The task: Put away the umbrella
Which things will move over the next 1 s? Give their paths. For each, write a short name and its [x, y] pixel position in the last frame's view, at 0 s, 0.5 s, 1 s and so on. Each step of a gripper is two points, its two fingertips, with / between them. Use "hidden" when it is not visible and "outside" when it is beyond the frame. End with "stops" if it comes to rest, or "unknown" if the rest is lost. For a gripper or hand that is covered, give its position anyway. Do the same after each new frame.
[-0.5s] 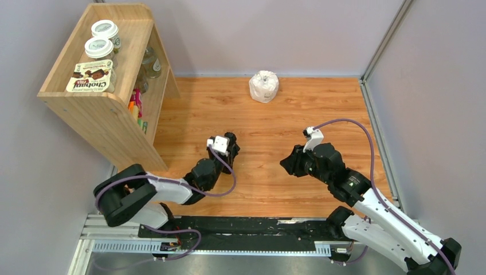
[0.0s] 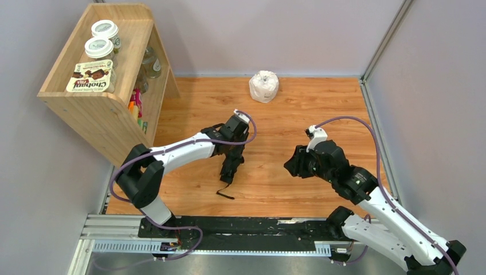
black folded umbrella: [233, 160] [227, 174] [227, 174]
robot's left gripper: [235, 149]/[241, 152] [228, 148]/[243, 153] [194, 115]/[208, 125]
robot's right gripper: [285, 165]/[292, 164] [298, 159]/[320, 158] [346, 145]/[372, 148]

